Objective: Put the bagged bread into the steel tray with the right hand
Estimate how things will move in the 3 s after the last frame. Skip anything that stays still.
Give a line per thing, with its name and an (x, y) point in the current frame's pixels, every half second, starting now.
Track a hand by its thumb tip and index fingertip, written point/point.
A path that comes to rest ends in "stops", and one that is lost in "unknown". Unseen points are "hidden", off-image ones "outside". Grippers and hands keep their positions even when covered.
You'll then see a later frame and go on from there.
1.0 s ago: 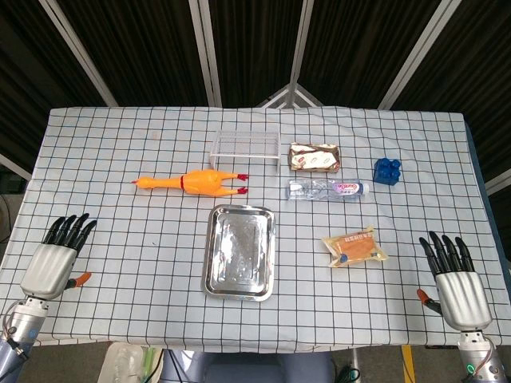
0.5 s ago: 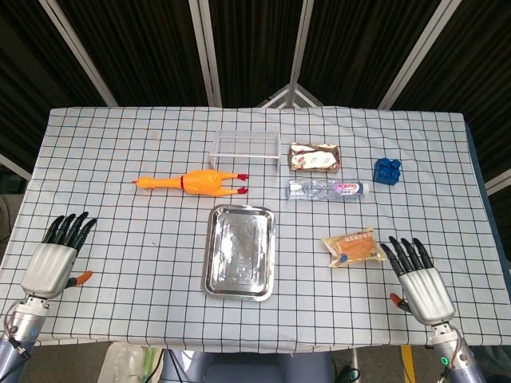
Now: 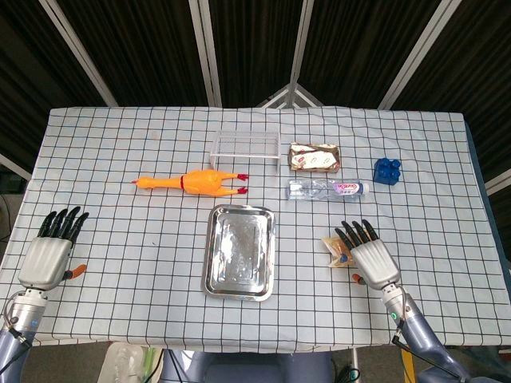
bagged bread: (354, 247) (354, 244) (349, 252) (298, 251) (252, 245) (236, 238) (236, 239)
left robot hand: (85, 266)/(88, 213) (82, 263)/(83, 210) (82, 264)/(82, 211) (81, 264)/(82, 211) (76, 260)/(75, 208) stops
right robot hand: (353, 275)/(335, 229) (346, 258)/(333, 229) (338, 262)/(328, 238) (288, 261)/(274, 238) (244, 254)/(226, 229) (239, 250)/(220, 218) (255, 253)/(236, 217)

